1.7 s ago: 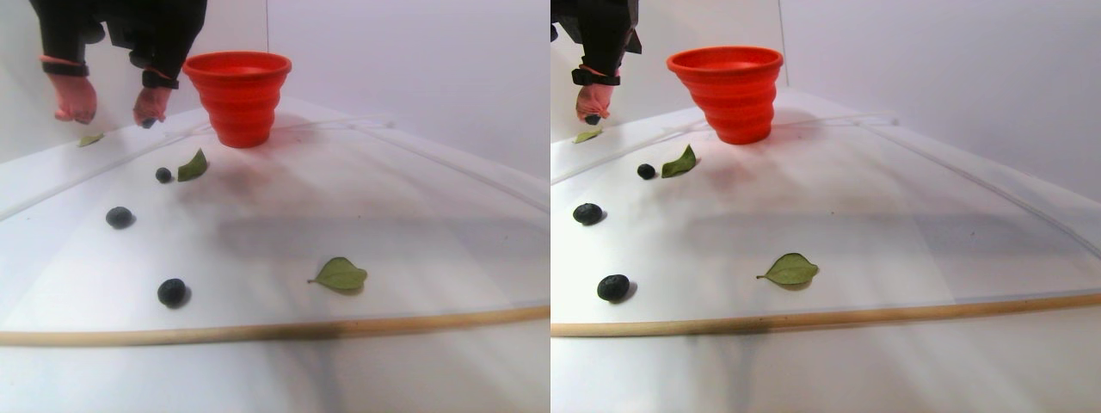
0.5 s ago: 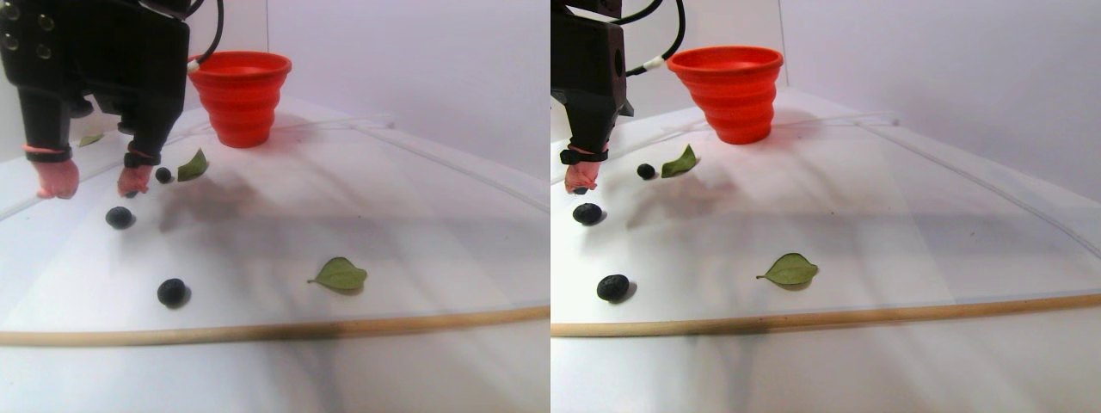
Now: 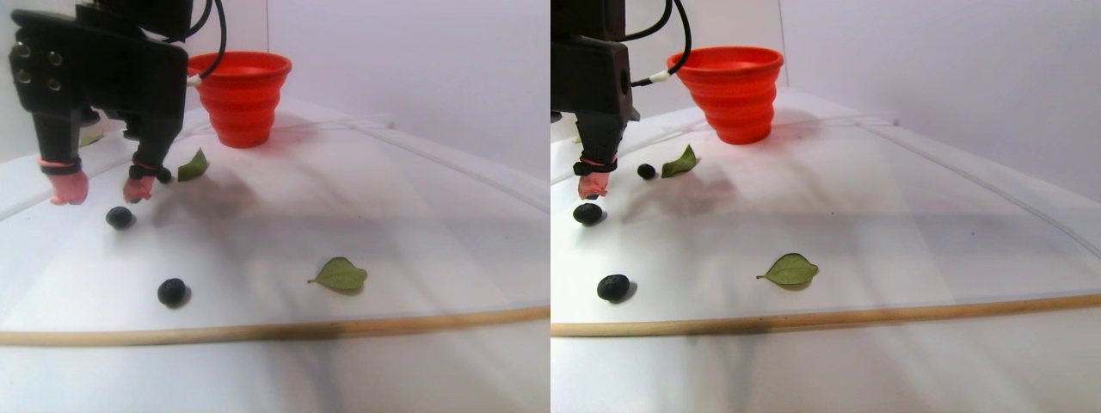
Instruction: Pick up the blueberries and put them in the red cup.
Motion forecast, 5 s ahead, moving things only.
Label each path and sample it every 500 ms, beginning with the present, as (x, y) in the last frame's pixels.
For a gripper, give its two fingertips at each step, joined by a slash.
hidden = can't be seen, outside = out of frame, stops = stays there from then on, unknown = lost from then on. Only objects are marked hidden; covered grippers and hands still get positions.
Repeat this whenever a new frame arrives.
blueberry: (119, 217) (119, 217) (119, 217) (119, 217) (119, 217) (120, 218) (125, 207) (130, 193) (133, 176) (143, 150) (163, 126)
black gripper with pink fingertips: (72, 200)/(138, 196) (77, 206)/(140, 203) (82, 213)/(142, 211) (83, 218)/(141, 216) (91, 220)/(141, 217) (100, 220)/(140, 217) (107, 208)/(143, 206) (113, 194)/(148, 193) (116, 176)/(151, 176) (126, 150)/(162, 150) (146, 124)/(181, 126)

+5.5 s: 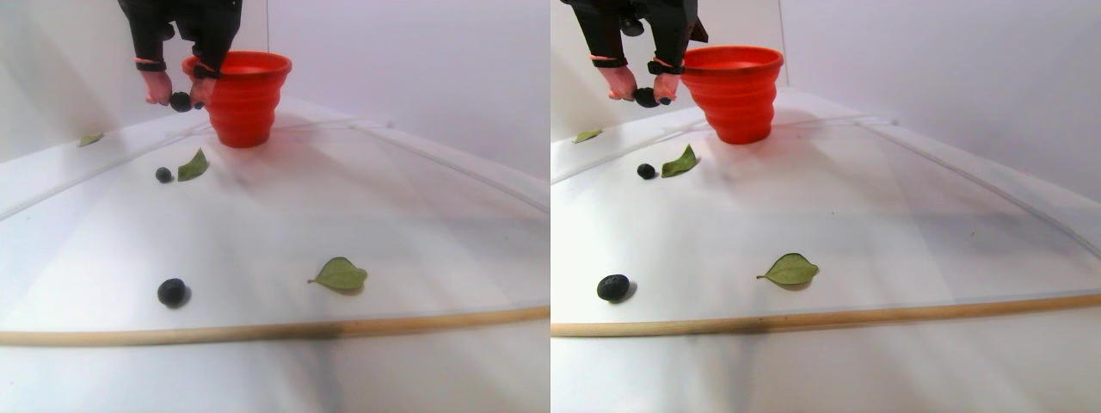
blueberry: (181, 102) (200, 83) (217, 65) (227, 43) hidden hidden hidden hidden hidden hidden hidden
black gripper with pink fingertips: (165, 100)/(196, 102) (185, 82)/(215, 83) (203, 63)/(232, 65) (214, 41)/(241, 43) (223, 31)/(251, 32) (210, 42)/(243, 42) (178, 47)/(216, 49) (130, 49)/(177, 55) (110, 76)/(162, 81) (98, 109)/(154, 112) (85, 141)/(146, 142)

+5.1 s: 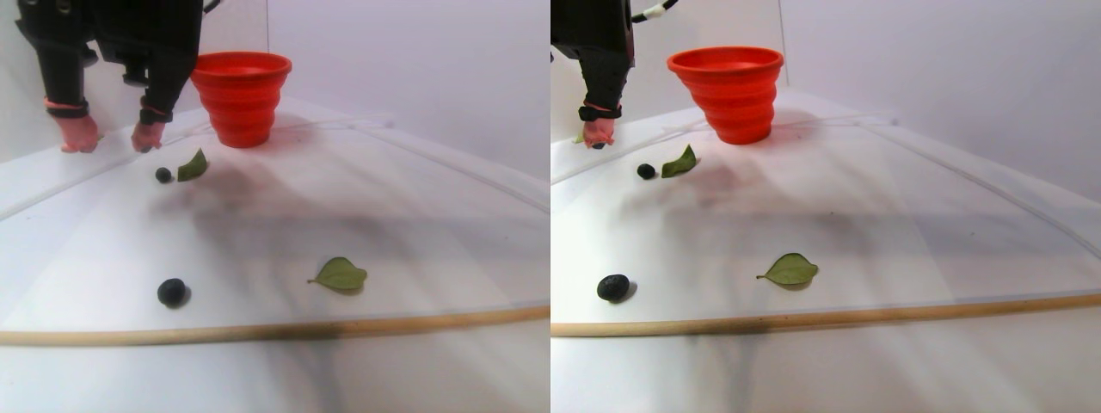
black gripper with pink fingertips: (83, 148)/(145, 148) (102, 156)/(156, 154) (121, 164)/(167, 159) (131, 171)/(174, 165) (135, 177)/(177, 171) (139, 181)/(179, 174) (144, 181)/(181, 174) (148, 180)/(180, 174) (150, 179)/(179, 174) stops

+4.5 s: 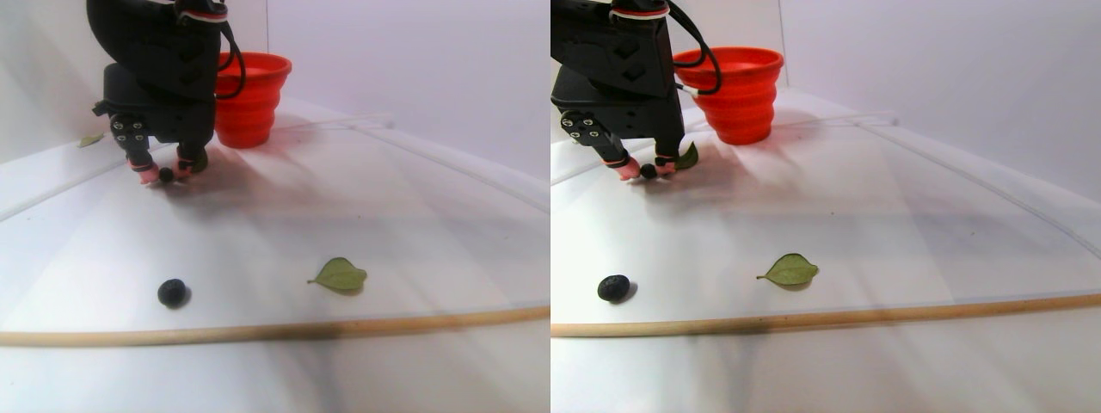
blueberry: (165, 176) (167, 170) (162, 163) (165, 138) (165, 110) (163, 93) (193, 86) (216, 73) (230, 50) (236, 39) (234, 32)
black gripper with pink fingertips: (153, 179)/(179, 174) (155, 174)/(179, 170) (150, 165)/(175, 162) (151, 138)/(179, 137) (151, 110)/(181, 110) (148, 93)/(179, 93) (180, 86)/(209, 87) (202, 72)/(230, 74) (217, 48)/(244, 49) (224, 38)/(249, 38) (222, 32)/(247, 32)

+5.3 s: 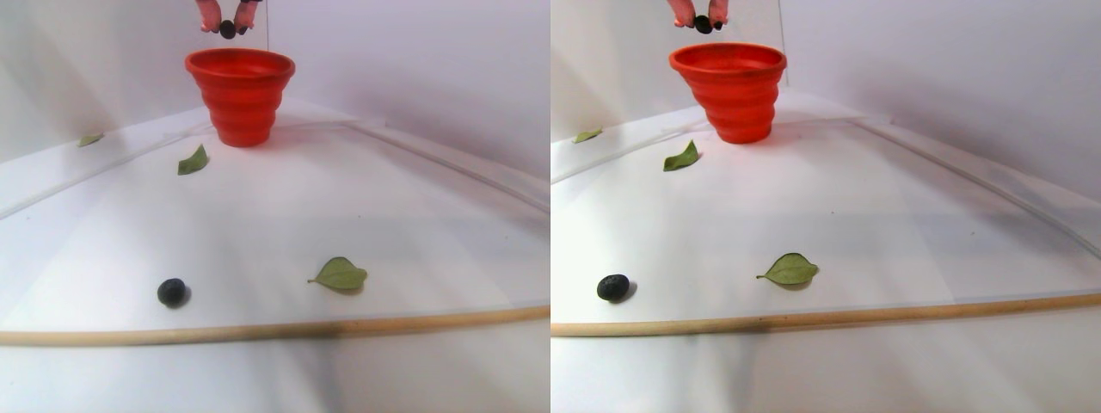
black gripper with pink fingertips: (213, 28)/(241, 28) (222, 34)/(247, 35) (219, 38)/(248, 39) (202, 32)/(237, 33) (173, 27)/(216, 30) (137, 29)/(192, 35) (105, 52)/(174, 59) (74, 97)/(156, 104) (61, 151)/(149, 157) (68, 192)/(157, 195) (86, 217)/(168, 219)

